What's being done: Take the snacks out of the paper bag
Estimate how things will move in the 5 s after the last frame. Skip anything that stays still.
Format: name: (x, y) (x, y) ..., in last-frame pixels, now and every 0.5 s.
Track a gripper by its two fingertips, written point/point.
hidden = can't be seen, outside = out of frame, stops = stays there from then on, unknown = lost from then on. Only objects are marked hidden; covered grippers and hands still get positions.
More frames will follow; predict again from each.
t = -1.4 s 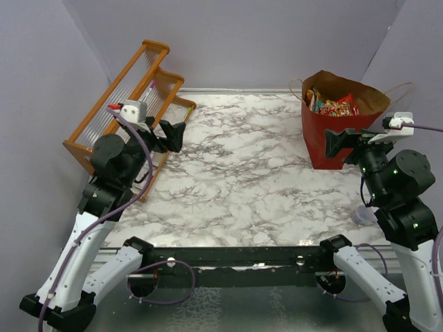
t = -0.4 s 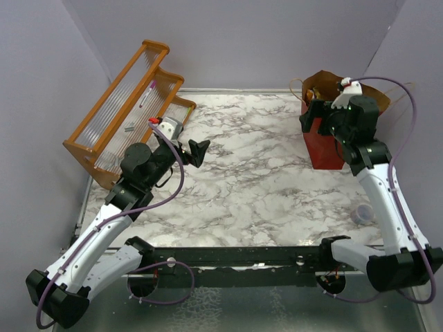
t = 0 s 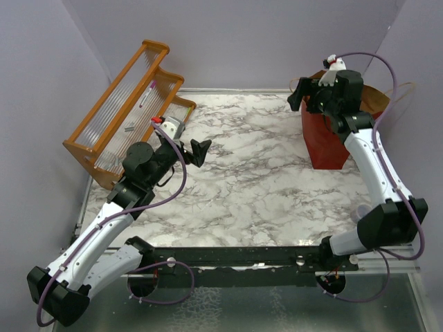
red paper bag: (341, 118) (321, 124) (302, 131) (288, 136) (266, 145) (258, 148) (258, 148) (258, 148) (258, 148) (249, 149) (228, 158)
red snack packet: hidden hidden hidden hidden (258, 139) (258, 139) (258, 139) (258, 139) (258, 139) (246, 142) (226, 157)
orange Fox's candy packet: hidden hidden hidden hidden hidden (274, 136) (274, 136) (274, 136) (274, 136) (265, 140) (246, 160)
teal Fox's candy packet: hidden hidden hidden hidden (239, 139) (239, 139) (239, 139) (239, 139) (239, 139) (232, 140) (217, 147)
robot's left gripper: (187, 127)/(211, 141) (187, 127)/(211, 141) (187, 127)/(211, 141) (178, 127)/(204, 138) (160, 147)/(182, 144) (199, 153)/(215, 148) (213, 145)/(224, 140) (221, 139)/(226, 136) (219, 134)/(221, 133) (206, 128)/(206, 128) (186, 116)/(186, 116)
robot's right gripper: (289, 99)/(313, 99) (279, 98)/(288, 97) (275, 107)/(275, 107) (218, 138)/(219, 138) (195, 146)/(202, 142) (266, 143)/(289, 129) (275, 148)/(302, 140) (294, 118)/(324, 120) (307, 97)/(319, 99) (297, 107)/(298, 107) (263, 147)/(263, 146)

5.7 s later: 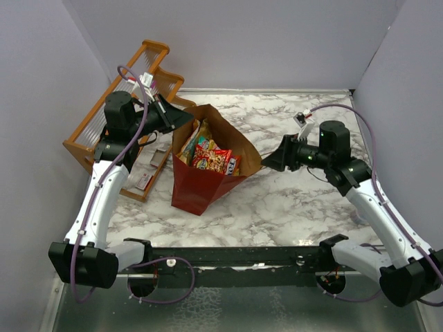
red paper bag: (212, 158) (214, 159) (214, 159) (214, 160) (214, 161) (211, 162) (207, 164) (195, 165) (198, 168) (199, 174) (199, 174)
red snack packet: (212, 160) (214, 161) (214, 162) (214, 162) (215, 162) (215, 153) (213, 135) (214, 134) (228, 130) (279, 125) (315, 124)
orange Fox's candy packet: (229, 165) (231, 166) (231, 167) (230, 167) (230, 168) hidden (215, 159) (206, 159) (209, 162) (210, 169) (210, 169)
teal Fox's candy packet: (204, 146) (205, 146) (206, 147) (205, 147) (205, 147) (200, 148) (191, 150) (185, 148) (190, 151) (192, 158) (192, 158)
robot's left gripper: (192, 114)/(192, 114) (195, 117)/(195, 117) (195, 116)/(195, 116) (196, 116)/(196, 116) (196, 117)/(196, 117) (185, 115)/(185, 115) (172, 115)/(173, 115) (173, 112)/(174, 112) (183, 121)/(183, 121) (184, 124)/(184, 124) (183, 125)/(183, 125)
robot's right gripper: (262, 161)/(271, 159) (277, 137)/(297, 134) (233, 157)/(249, 159) (216, 161)/(229, 166) (220, 163)/(222, 164) (218, 149)/(219, 149) (219, 135)/(220, 135) (221, 134)/(222, 134) (238, 129)/(238, 129) (284, 128)/(285, 128) (319, 125)/(320, 125)

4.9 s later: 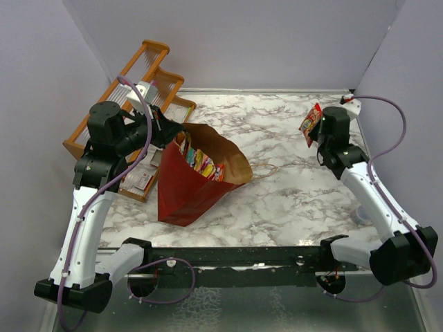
red snack packet: (312, 124) (330, 122) (320, 113) (316, 120) stops
orange Fox's candy packet: (210, 169) (210, 169) (211, 171) (213, 172) (213, 171) (213, 171) (213, 171) (211, 175) (207, 183) stops
robot's left gripper: (183, 125)/(183, 125) (184, 126)/(185, 126) (192, 132)/(192, 132) (197, 132)/(197, 132) (196, 128)/(196, 128) (194, 124)/(194, 124) (197, 114)/(197, 114) (198, 119)/(198, 119) (196, 129)/(196, 129) stops
robot's right gripper: (315, 125)/(316, 126) (332, 120)/(333, 121) (323, 117)/(324, 119) (324, 127)/(335, 145) (273, 140)/(287, 148) (263, 171)/(268, 173) (257, 190)/(258, 190) (235, 222)/(236, 222) (243, 208)/(251, 206) (231, 189)/(243, 177) (209, 183)/(223, 171)

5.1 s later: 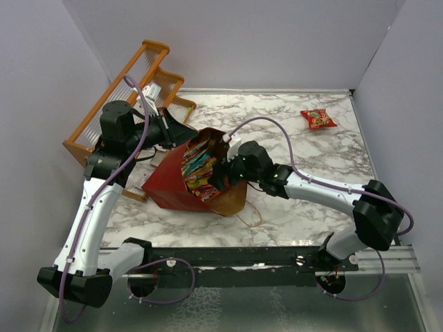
orange Fox's candy packet: (206, 185) (206, 185) (206, 185) (207, 180) (214, 176) (244, 149) (277, 129) (292, 128) stops
teal Fox's candy packet: (197, 165) (197, 165) (197, 167) (195, 166) (196, 167) (197, 168) (197, 168) (198, 169) (199, 171) stops
robot's left gripper: (197, 132)/(197, 132) (197, 132)/(197, 132) (197, 133)/(197, 133) (195, 134)/(195, 134) (194, 136)/(194, 136) (192, 136)/(192, 136) (190, 138)/(190, 138) (196, 147)/(196, 148) (197, 162)/(197, 162) stops
robot's right gripper: (208, 181)/(222, 169) (203, 179)/(213, 170) (207, 175)/(207, 175) (210, 170)/(210, 169) (215, 169)/(216, 168) (248, 141)/(249, 141) (282, 114)/(283, 114) (289, 113)/(290, 114) (293, 111)/(294, 112) (287, 114)/(300, 116) (281, 133)/(295, 135)

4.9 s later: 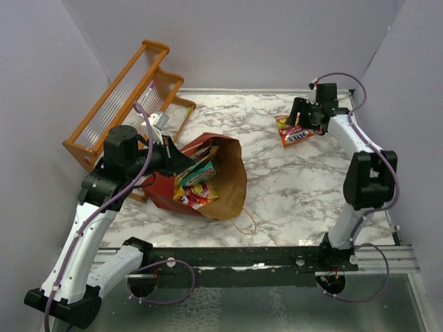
teal Fox's candy packet: (199, 174) (199, 174) (199, 174) (198, 174) (198, 174) (197, 175) (197, 179) (199, 180) (205, 180) (216, 181) (246, 176)
robot's right gripper: (286, 124)/(301, 126) (261, 163)/(273, 162) (249, 175)/(257, 160) (218, 198)/(218, 167) (213, 191)/(208, 165) (206, 184)/(200, 163) (206, 182)/(203, 172) (207, 180)/(206, 179) (210, 178)/(210, 177) (230, 181)/(230, 179) (264, 173)/(264, 171)

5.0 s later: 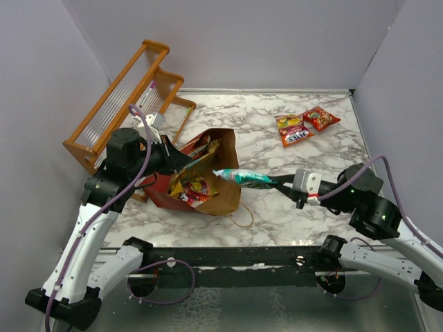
teal Fox's candy packet: (244, 178) (274, 142) (266, 133) (264, 124) (266, 133) (265, 137) stops
robot's right gripper: (261, 178)/(261, 176) (282, 143)/(284, 142) (277, 138)/(278, 138) (264, 126)/(264, 127) (267, 140)/(276, 148) (271, 159)/(288, 159) (257, 185)/(267, 166) (220, 195)/(218, 169) (207, 178)/(202, 157) (201, 174)/(196, 161) (200, 181)/(196, 172)

